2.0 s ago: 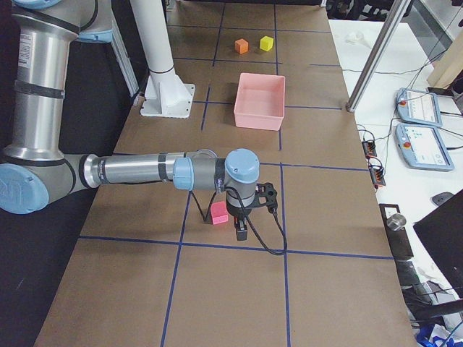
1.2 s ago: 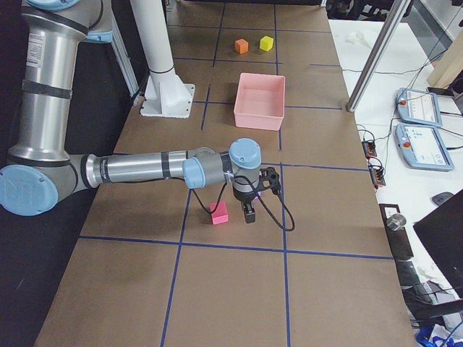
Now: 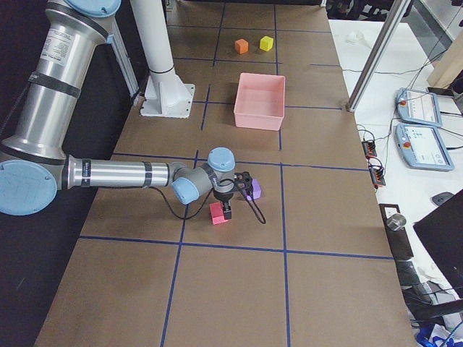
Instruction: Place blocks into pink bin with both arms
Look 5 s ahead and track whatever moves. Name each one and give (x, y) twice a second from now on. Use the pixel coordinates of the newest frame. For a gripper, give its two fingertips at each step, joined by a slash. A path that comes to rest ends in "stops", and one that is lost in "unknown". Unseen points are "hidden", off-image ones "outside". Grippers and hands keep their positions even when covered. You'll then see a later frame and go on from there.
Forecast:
red block: (219, 213) (219, 213) (219, 214) (225, 204) (243, 170) (257, 118) (266, 103) (268, 108) stops
robot's left gripper: outside outside outside outside outside outside outside outside (272, 10)/(264, 14) (280, 25)/(273, 29) (277, 34)/(271, 39)
robot's right gripper: (223, 197)/(227, 217) (218, 203)/(222, 222) (216, 205)/(220, 222) (218, 205)/(221, 218) (239, 165)/(241, 177) (259, 108)/(259, 118) (263, 81)/(260, 91) (268, 77)/(264, 89) (275, 94)/(275, 108) (277, 125)/(284, 141) (271, 149)/(281, 167)

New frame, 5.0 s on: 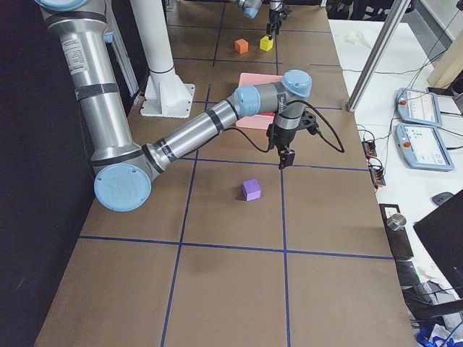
yellow block: (266, 43) (265, 44) (265, 44) (266, 45) (268, 45) (270, 48) (275, 55) (268, 74) (266, 92) (265, 100) (265, 100)
robot's left gripper: (277, 34)/(271, 39) (272, 37)/(266, 42) (268, 41)/(262, 46) (267, 43)/(261, 47) (266, 45)/(263, 47) (275, 43)/(272, 46) (277, 53)/(276, 56) (266, 65)/(265, 73) stops
robot's right gripper: (271, 149)/(281, 168) (269, 153)/(279, 171) (269, 154)/(278, 172) (268, 154)/(278, 173) (268, 155)/(278, 173) (265, 160)/(275, 178) (264, 163)/(274, 182) (261, 162)/(270, 180) (254, 170)/(261, 188) (248, 179)/(255, 195) (244, 183)/(251, 200)

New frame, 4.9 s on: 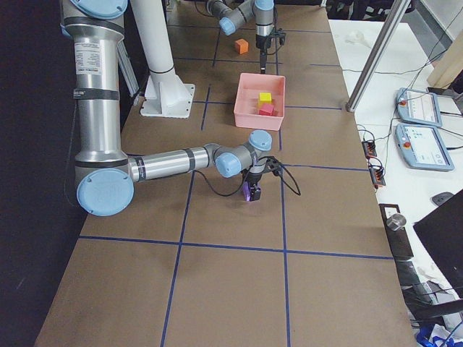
purple block: (251, 191) (254, 185) (255, 162) (254, 129) (254, 97) (252, 103) (250, 111) stops
robot's left gripper: (265, 66)/(264, 73) (265, 66)/(264, 74) (263, 60)/(259, 68) (265, 43)/(258, 49) (265, 33)/(256, 38) (264, 33)/(255, 38) (262, 32)/(253, 37) (258, 32)/(249, 36) (253, 33)/(243, 38) (248, 38)/(238, 43) (245, 42)/(236, 46)
robot's right gripper: (245, 183)/(252, 199) (247, 181)/(253, 195) (259, 158)/(262, 168) (265, 117)/(266, 127) (254, 93)/(252, 101) (243, 93)/(239, 104) (243, 94)/(242, 106) (247, 102)/(249, 115) (249, 110)/(252, 124) stops

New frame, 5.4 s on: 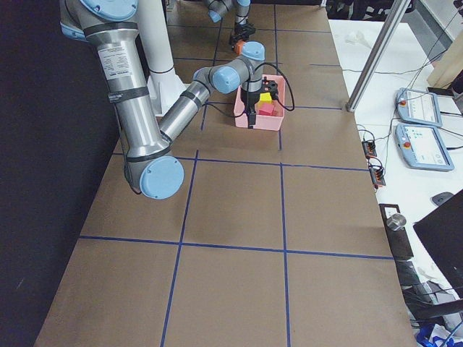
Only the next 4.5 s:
orange block: (241, 46) (240, 48) (246, 49) (257, 51) (260, 61) (259, 75) (258, 90) stops
robot's left gripper: (243, 46)/(234, 50) (242, 50)/(236, 52) (249, 51)/(243, 53) (262, 51)/(257, 55) (261, 59)/(258, 64) (261, 64)/(257, 70) (261, 59)/(256, 67) (269, 44)/(262, 51) (277, 19)/(270, 25) outside/(263, 2)
robot's right gripper: (247, 113)/(250, 128) (250, 114)/(254, 129) (255, 128)/(261, 144) (251, 158)/(260, 176) (240, 179)/(250, 199) (235, 185)/(245, 207) (230, 191)/(239, 213) (221, 201)/(228, 226) (213, 213)/(216, 239) (212, 216)/(214, 242)

